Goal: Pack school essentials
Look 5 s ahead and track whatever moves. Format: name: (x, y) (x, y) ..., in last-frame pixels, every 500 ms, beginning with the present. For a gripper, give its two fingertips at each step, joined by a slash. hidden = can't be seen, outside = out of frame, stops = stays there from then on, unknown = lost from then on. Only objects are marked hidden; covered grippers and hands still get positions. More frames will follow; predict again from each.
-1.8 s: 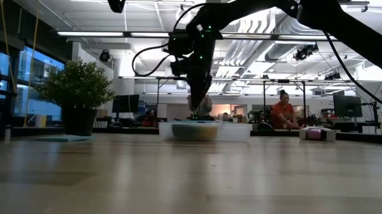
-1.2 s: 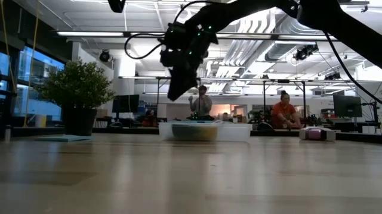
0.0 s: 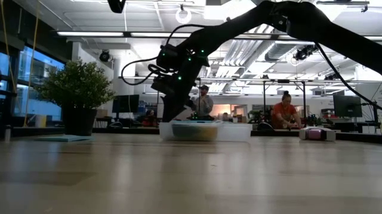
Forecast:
robot's left gripper: outside outside outside outside outside (142, 7)/(143, 1) (87, 72)/(94, 66) (70, 101)/(66, 100) (60, 126)/(52, 131) (66, 135)/(59, 140) (66, 139)/(66, 139)
robot's right gripper: (165, 123)/(165, 123) (173, 107)/(173, 107) (213, 85)/(213, 85) (242, 3)/(242, 3) outside outside outside (246, 2)/(246, 2) (246, 4)/(246, 4) stops

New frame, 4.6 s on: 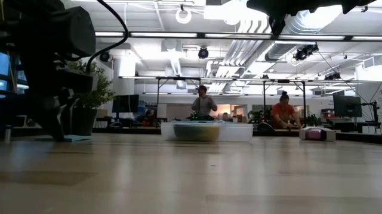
blue sticky note pad: (64, 138) (64, 138) (70, 136) (76, 139) (78, 139) (95, 139) (121, 141) (125, 143) (125, 143) (125, 143) (128, 142)
robot's left gripper: (68, 135)/(62, 140) (66, 139)/(65, 139) (74, 132)/(74, 132) (95, 105)/(95, 105) (75, 124)/(75, 124) (80, 139)/(80, 139) (112, 143)/(112, 143) (140, 88)/(140, 88) (113, 124)/(116, 118) (110, 144)/(114, 139) (113, 141)/(113, 141)

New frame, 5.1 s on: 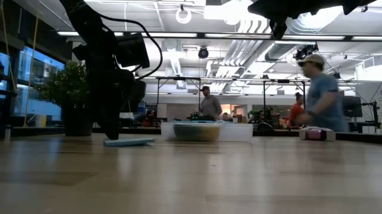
blue sticky note pad: (128, 142) (141, 110) (156, 70) (179, 5) (170, 126) (197, 143) (197, 143) (194, 143) (190, 143) stops
translucent plastic tray: (207, 131) (207, 131) (207, 131) (207, 131) (207, 131) (207, 131) (207, 131) (202, 131) (196, 131) stops
small lidded container with colorful contents: (196, 131) (196, 131) (196, 131) (196, 131) (196, 131) (196, 131) (196, 131) (192, 131) (186, 131) stops
robot's left gripper: (112, 141)/(113, 141) (125, 117)/(125, 117) (141, 65)/(141, 65) (162, 8)/(162, 8) outside (166, 45)/(166, 44) (156, 122)/(156, 122) (164, 144)/(164, 144) (164, 143)/(164, 143) (162, 143)/(162, 143) (163, 138)/(163, 138)
robot's right gripper: (247, 12)/(247, 12) (247, 12)/(247, 12) (247, 12)/(247, 12) outside outside (245, 1)/(245, 1) (246, 96)/(246, 96) (230, 141)/(230, 141) (207, 137)/(207, 137) (203, 129)/(203, 129) (217, 119)/(217, 119)

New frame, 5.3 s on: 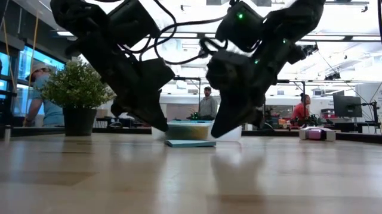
blue sticky note pad: (190, 143) (189, 143) (178, 144) (170, 145) (169, 145) (170, 145) (172, 145) (173, 145) (174, 144) (173, 144) (169, 144)
robot's left gripper: (166, 130)/(166, 130) (177, 133)/(177, 133) (169, 142)/(169, 142) (162, 142)/(162, 142) (136, 143)/(136, 143) (140, 137)/(138, 138) (155, 139)/(147, 146) (156, 141)/(149, 148) (158, 145)/(151, 153) (154, 149)/(154, 149) (153, 133)/(153, 133)
robot's right gripper: (216, 136)/(216, 136) (210, 139)/(210, 139) (208, 146)/(208, 146) (210, 144)/(210, 144) (209, 134)/(209, 134) (209, 135)/(209, 135) (207, 136)/(207, 136) (199, 140)/(199, 140) (200, 141)/(200, 141) (200, 141)/(200, 141) (199, 129)/(199, 129)

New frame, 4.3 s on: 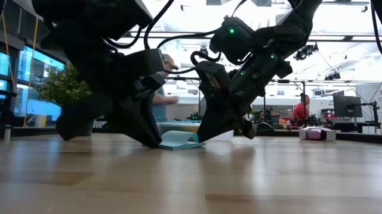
blue sticky note pad: (174, 144) (171, 144) (167, 144) (164, 144) (172, 146) (174, 146) (175, 146) (183, 141) (191, 144) (207, 66) (221, 3)
robot's left gripper: (156, 146)/(154, 149) (152, 145)/(152, 145) (154, 123)/(154, 123) (143, 141)/(143, 141) (143, 146)/(143, 146) (146, 145)/(146, 145) (148, 146)/(148, 146) (155, 147)/(155, 147) (151, 144)/(151, 144) (158, 36)/(158, 36) outside
robot's right gripper: (200, 141)/(200, 141) (200, 139)/(200, 139) (200, 120)/(200, 120) (194, 133)/(194, 133) (194, 133)/(194, 133) (209, 123)/(209, 123) (192, 133)/(206, 146) (196, 146)/(205, 155) (201, 143)/(201, 144) (208, 61)/(209, 61) outside

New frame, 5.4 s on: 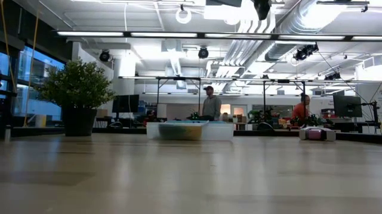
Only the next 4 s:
blue sticky note pad: (224, 0) (214, 27) (214, 108) (215, 113) (212, 117) (210, 123) (208, 128) stops
small lidded container with colorful contents: (180, 131) (180, 131) (180, 131) (179, 131) (174, 131) (167, 131) stops
robot's right gripper: outside (220, 24)/(220, 24) (217, 100)/(217, 100) (217, 106)/(217, 106) (211, 112)/(211, 112) (217, 117)/(217, 117) (213, 115)/(220, 119) (227, 97)/(235, 102) (240, 39)/(243, 50)

